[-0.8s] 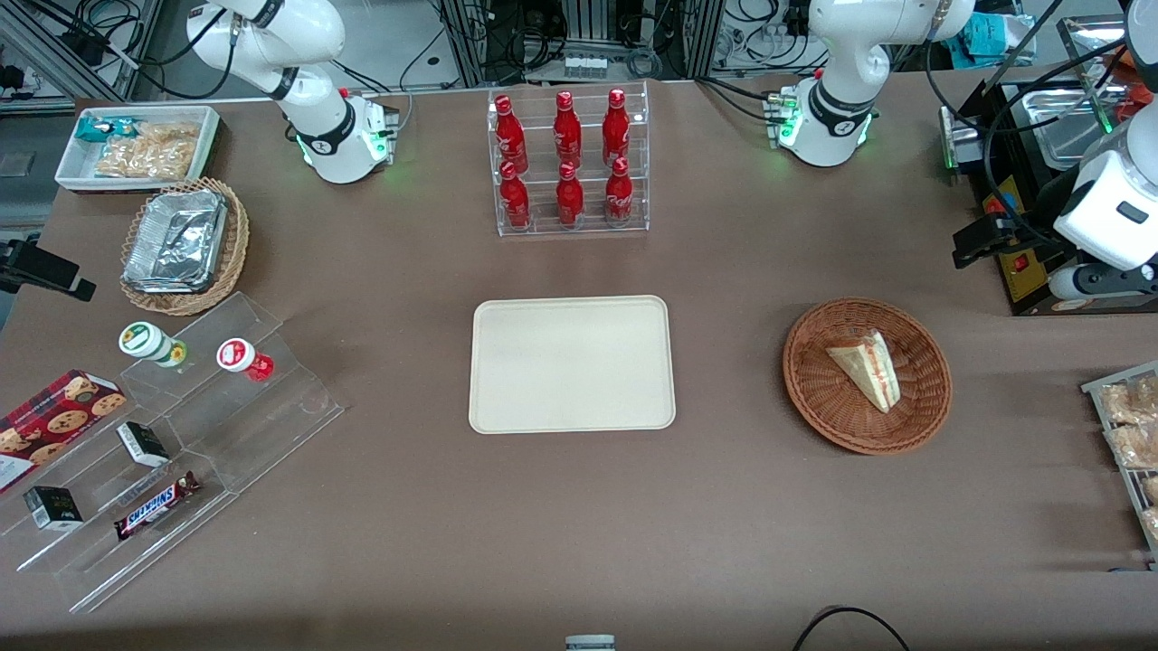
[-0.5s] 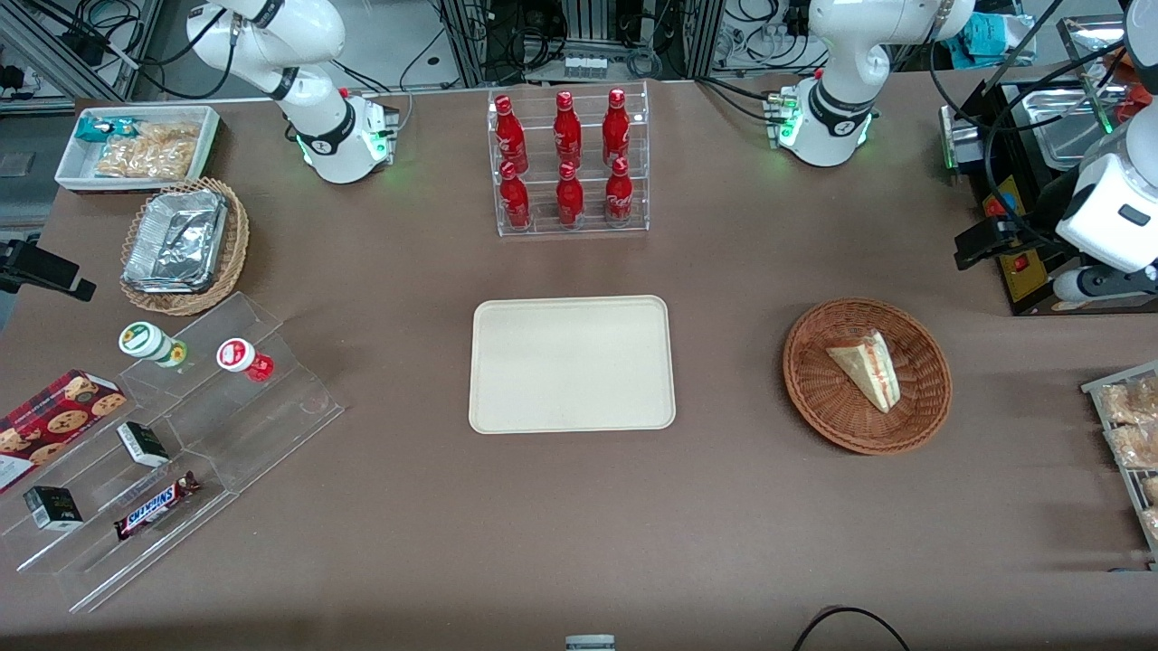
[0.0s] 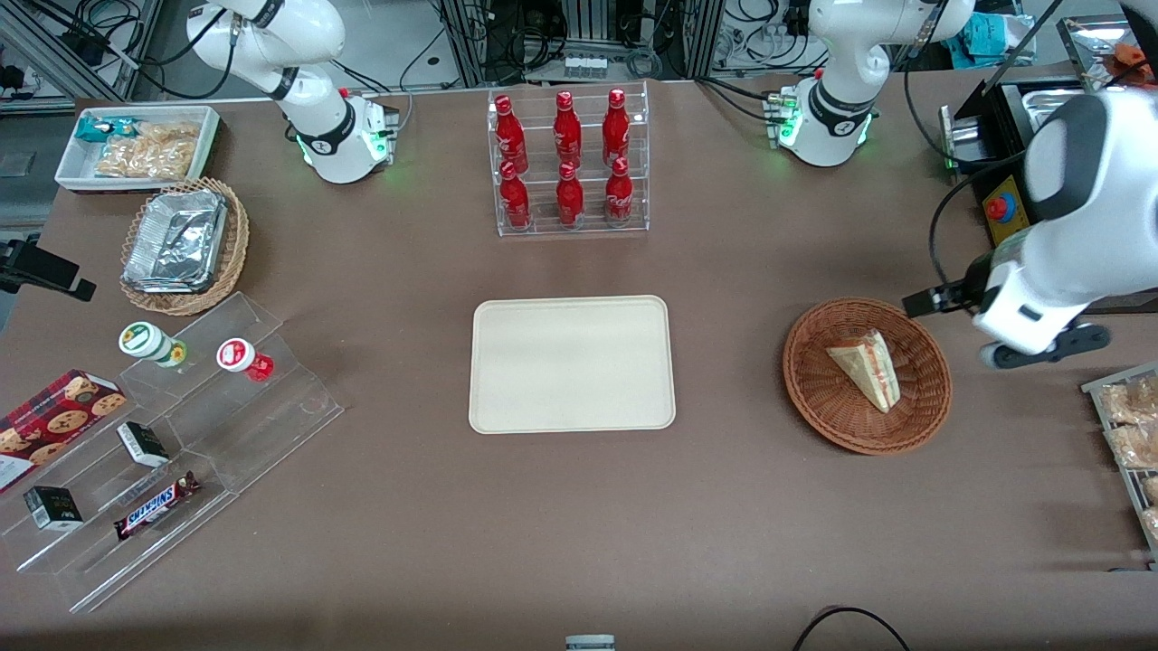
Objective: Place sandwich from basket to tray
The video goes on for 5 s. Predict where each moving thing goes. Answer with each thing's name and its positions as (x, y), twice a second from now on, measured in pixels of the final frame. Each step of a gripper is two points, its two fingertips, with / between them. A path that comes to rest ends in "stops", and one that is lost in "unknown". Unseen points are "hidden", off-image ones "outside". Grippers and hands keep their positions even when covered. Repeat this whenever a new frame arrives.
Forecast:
wedge sandwich: (868, 369) (868, 369) (868, 369) (864, 369) (851, 369) (720, 372) (622, 370) (582, 365) (575, 362) stops
gripper: (912, 310)/(974, 295) (867, 349)/(914, 328) (856, 364)/(888, 332) (856, 362)/(870, 347) (843, 351)/(851, 346) (717, 339)/(725, 337) (608, 342)/(616, 340) (574, 343)/(582, 341) (566, 336)/(575, 335) (544, 339)/(586, 332) (607, 349)/(656, 334)

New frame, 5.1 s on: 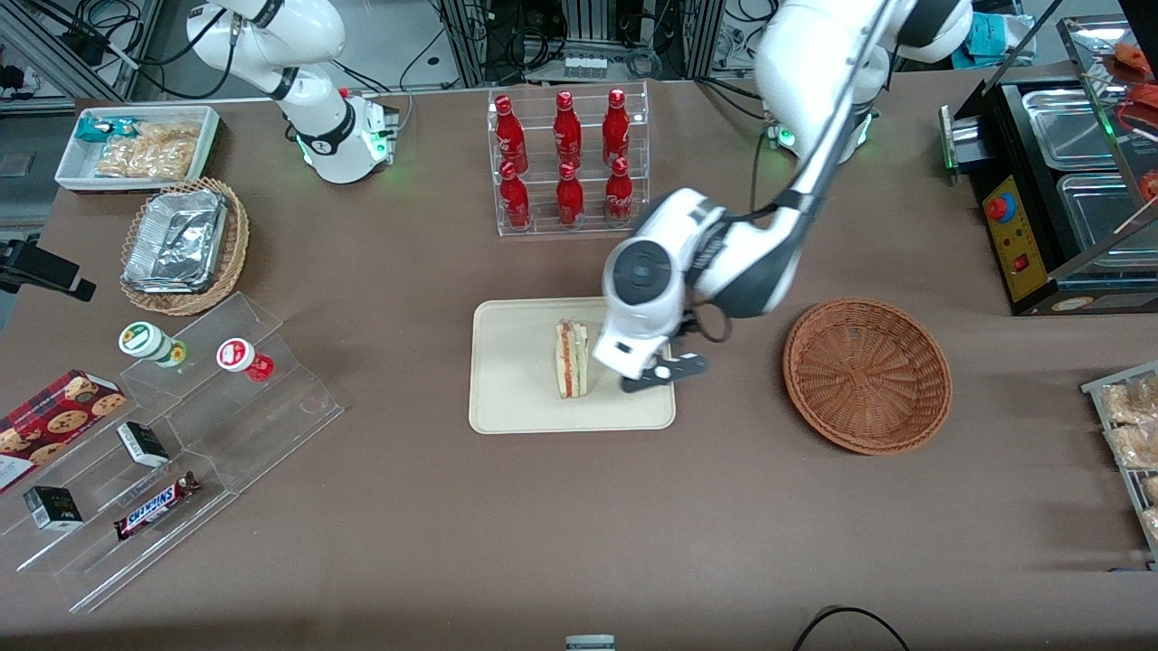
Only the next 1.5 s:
gripper: (627, 352)/(678, 337) (736, 337)/(792, 328) (823, 284)/(884, 280) (904, 253)/(972, 254)

